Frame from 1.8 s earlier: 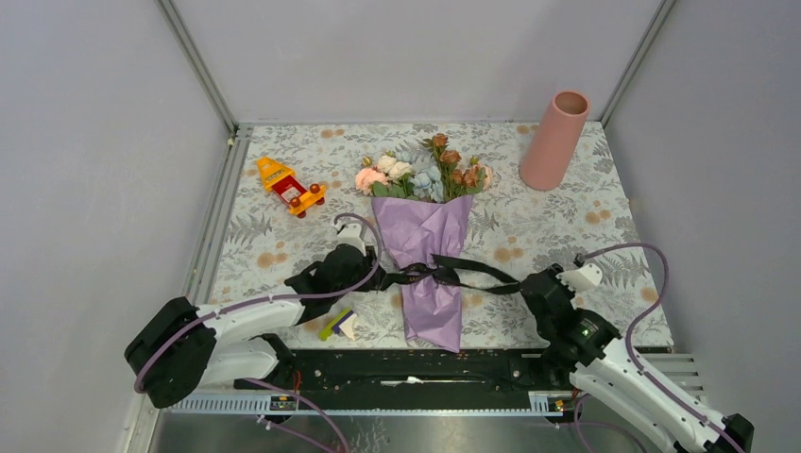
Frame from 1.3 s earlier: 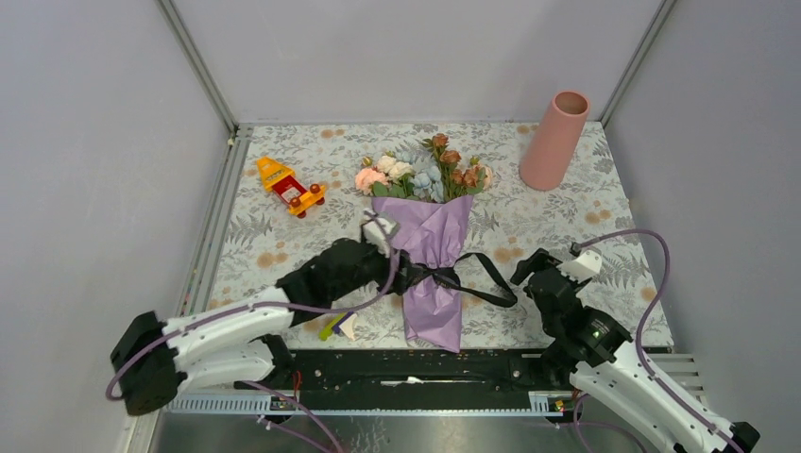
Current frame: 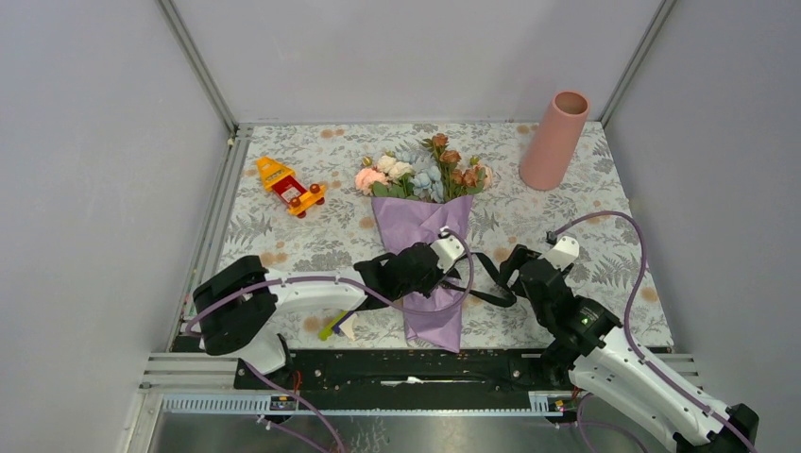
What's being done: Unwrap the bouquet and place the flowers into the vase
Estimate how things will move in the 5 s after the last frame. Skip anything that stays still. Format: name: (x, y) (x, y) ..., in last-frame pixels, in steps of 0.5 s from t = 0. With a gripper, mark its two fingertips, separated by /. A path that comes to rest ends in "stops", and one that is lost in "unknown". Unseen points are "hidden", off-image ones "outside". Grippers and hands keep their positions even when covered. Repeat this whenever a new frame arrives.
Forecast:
black ribbon: (456, 277) (449, 276) (427, 274) (416, 267) (413, 259) (428, 253) (428, 257) (429, 268) (426, 269) stops
robot's left gripper: (437, 269)/(442, 274) (435, 258)/(435, 259) (356, 244)/(356, 244) (315, 259)/(316, 259) (357, 202)/(358, 202) (429, 168)/(429, 169) (388, 162)/(391, 162) (347, 197)/(378, 201) (409, 252)/(428, 269) (424, 262)/(435, 277) (422, 264)/(428, 271)
robot's right gripper: (502, 264)/(532, 273) (501, 265)/(531, 274) (473, 275)/(500, 275) (450, 281)/(474, 277) (444, 293)/(463, 287) (450, 297)/(450, 297) (446, 300)/(458, 297) (447, 276)/(470, 270) stops

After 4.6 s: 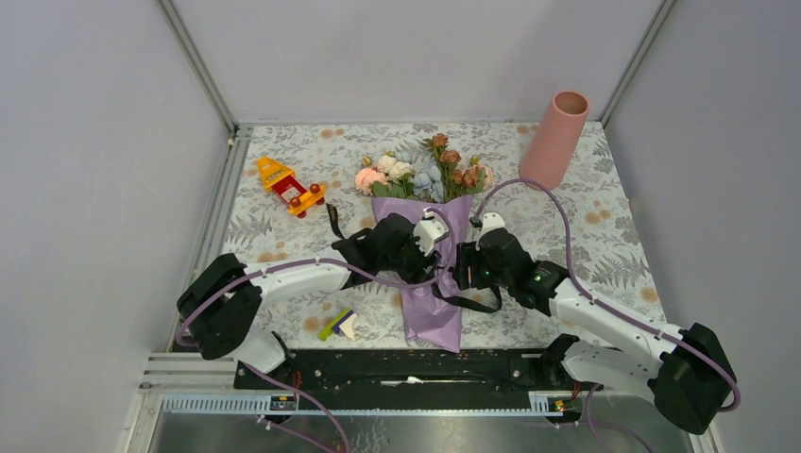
robot's left gripper: (423, 260)/(433, 275) (424, 266)/(426, 269) (418, 278)/(418, 279) (420, 276)/(420, 276) (418, 275)/(418, 276) (394, 275)/(395, 275) (367, 272)/(368, 272) (361, 280)/(362, 280) (360, 267)/(385, 276) (390, 266)/(409, 281) (400, 275)/(406, 280)
robot's right gripper: (454, 274)/(474, 269) (446, 274)/(466, 271) (437, 265)/(452, 270) (437, 267)/(452, 273) (448, 267)/(450, 267) (460, 268)/(460, 268) (476, 272)/(476, 272) (473, 260)/(491, 267) (429, 265)/(452, 252) (414, 273)/(433, 259) (413, 267)/(423, 259)

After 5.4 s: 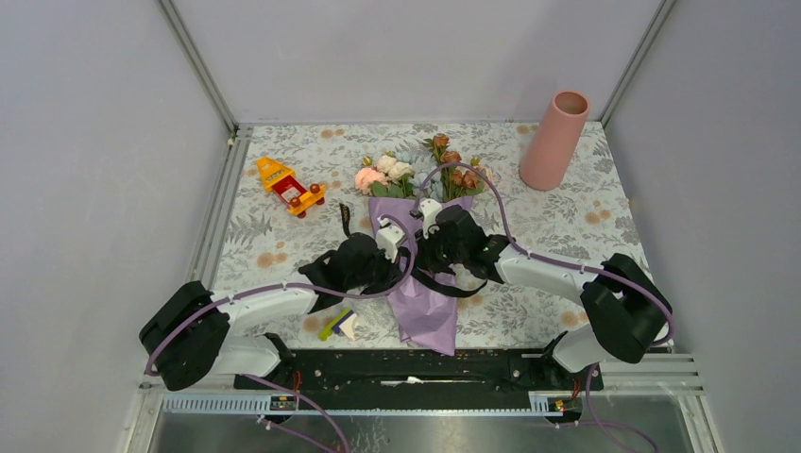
robot's left gripper: (404, 275)/(404, 276) (398, 269)/(398, 269) (358, 252)/(358, 252) (324, 258)/(324, 258) (306, 279)/(323, 266) (343, 246)/(370, 247) (400, 252)/(422, 270) (408, 263)/(412, 267) (400, 254)/(401, 255) (387, 259)/(400, 264) (394, 258)/(410, 267)
robot's right gripper: (416, 261)/(416, 261) (438, 257)/(438, 257) (483, 245)/(483, 245) (526, 256)/(526, 256) (520, 262)/(538, 273) (496, 253)/(524, 263) (463, 258)/(487, 260) (443, 260)/(468, 255) (437, 255)/(465, 250) (425, 264)/(449, 261) (422, 266)/(443, 266)

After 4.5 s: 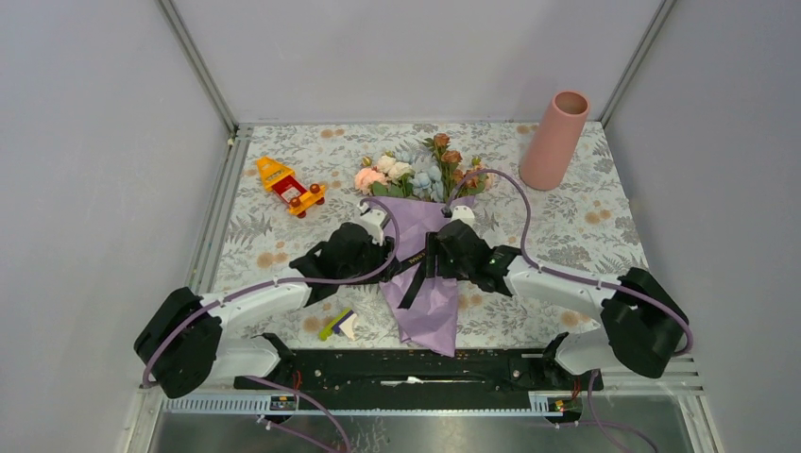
robot's left gripper: (387, 260)/(400, 265) (395, 257)/(411, 265) (404, 262)/(411, 266) (410, 263)/(410, 263) (400, 253)/(400, 253) (354, 235)/(355, 235) (282, 226)/(282, 225) (228, 241)/(241, 224) (252, 238)/(277, 211) (306, 200)/(339, 194) (299, 198)/(333, 193)
robot's right gripper: (424, 265)/(447, 263) (421, 266)/(443, 266) (418, 263)/(438, 263) (418, 263)/(429, 264) (427, 259)/(427, 259) (466, 235)/(466, 235) (564, 219)/(564, 219) (612, 234)/(617, 238) (581, 214)/(615, 237) (485, 224)/(513, 229) (402, 278)/(425, 267)

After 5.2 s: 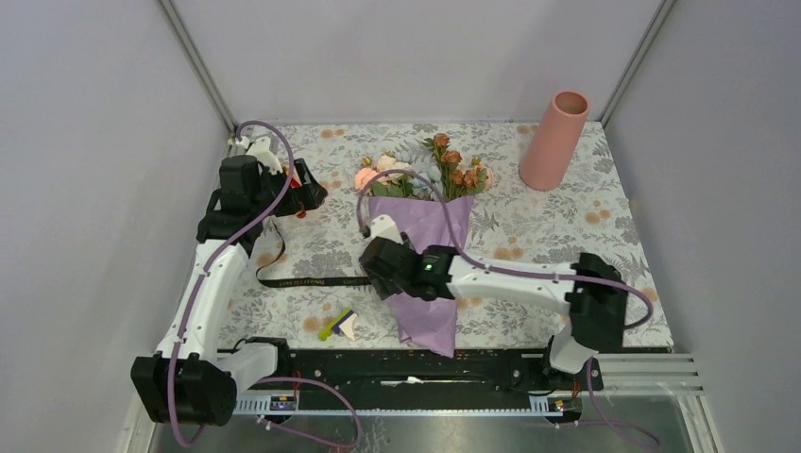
purple and pink wrapping paper: (419, 263) (419, 263) (420, 263) (423, 264) (440, 265) (446, 265) (441, 265) (436, 263) (436, 263) (439, 263) (462, 269)
robot's left gripper: (293, 197)/(326, 191) (288, 196)/(320, 187) (288, 197)/(318, 187) (288, 196)/(318, 186) (294, 199)/(325, 189) (348, 238)/(373, 227) (377, 245)/(391, 236) (394, 234)/(394, 234) (396, 231)/(397, 230) (394, 229)/(394, 229) (389, 231)/(390, 231)
robot's right gripper: (381, 282)/(403, 267) (372, 296)/(389, 279) (387, 288)/(392, 282) (413, 264)/(413, 264) (513, 263)/(522, 263) (515, 246)/(548, 252) (468, 241)/(495, 236) (440, 242)/(464, 234) (383, 257)/(408, 245) (426, 255)/(448, 250) (488, 270)/(509, 269)

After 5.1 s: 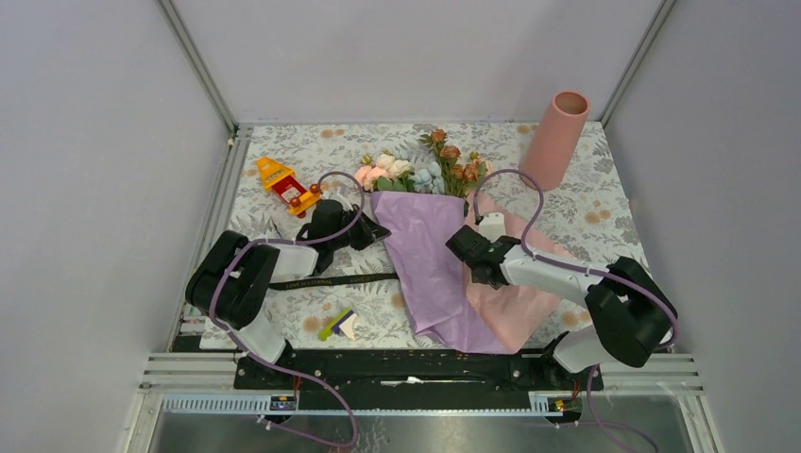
purple and pink wrapping paper: (467, 270) (467, 270) (468, 265) (468, 256) (461, 252) stops
robot's left gripper: (389, 231)/(389, 231) (389, 230)/(389, 230) (391, 223)/(392, 222) (396, 208)/(396, 208) (387, 202)/(387, 202) (378, 207)/(389, 202) (359, 194)/(380, 187) (406, 267)/(428, 286) (404, 270)/(425, 293) (406, 263)/(426, 281) (396, 265)/(405, 268)
robot's right gripper: (487, 272)/(508, 271) (461, 268)/(480, 267) (473, 262)/(493, 265) (479, 251)/(500, 257) (497, 248)/(518, 257) (512, 251)/(534, 263) (507, 236)/(532, 250) (498, 243)/(523, 255) (498, 245)/(522, 257) (498, 246)/(522, 258) (493, 253)/(516, 264)

